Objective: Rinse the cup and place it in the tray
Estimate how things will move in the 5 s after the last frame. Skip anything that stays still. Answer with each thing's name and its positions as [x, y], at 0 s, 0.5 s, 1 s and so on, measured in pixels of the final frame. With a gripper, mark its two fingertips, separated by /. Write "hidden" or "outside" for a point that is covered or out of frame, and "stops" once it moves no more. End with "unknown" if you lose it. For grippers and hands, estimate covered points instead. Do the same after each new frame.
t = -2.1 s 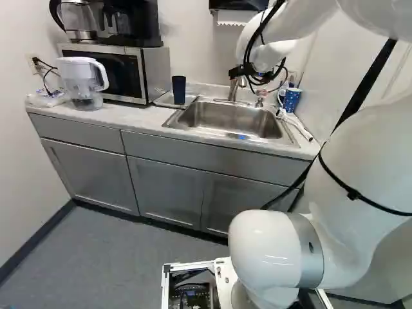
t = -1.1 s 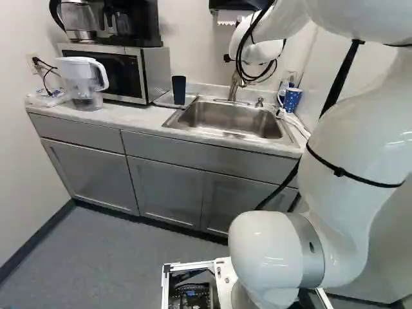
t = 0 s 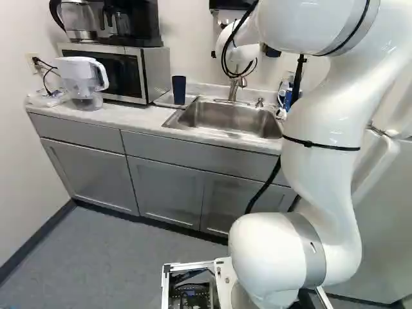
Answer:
robot gripper: [215, 57]/[240, 62] [214, 59]/[240, 64] [214, 61]/[239, 66] [214, 61]/[239, 67] [214, 62]/[239, 67] [215, 63]/[241, 68] [219, 64]/[245, 70] [226, 70]/[253, 75] [229, 84]/[257, 88] [230, 97]/[259, 101] [230, 103]/[259, 106]

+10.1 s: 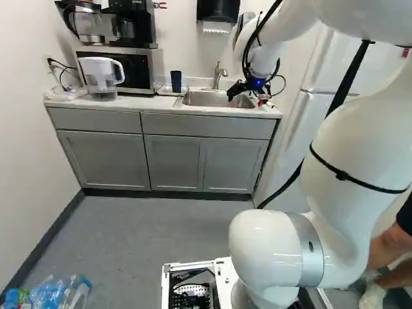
robot gripper: [230, 103]/[259, 106] [230, 103]/[259, 106] [230, 104]/[259, 106] [228, 107]/[257, 109] [224, 112]/[253, 115] [220, 117]/[248, 122] [216, 125]/[244, 130] [214, 132]/[241, 136] [213, 137]/[240, 142] [212, 141]/[240, 145] [212, 142]/[239, 147]

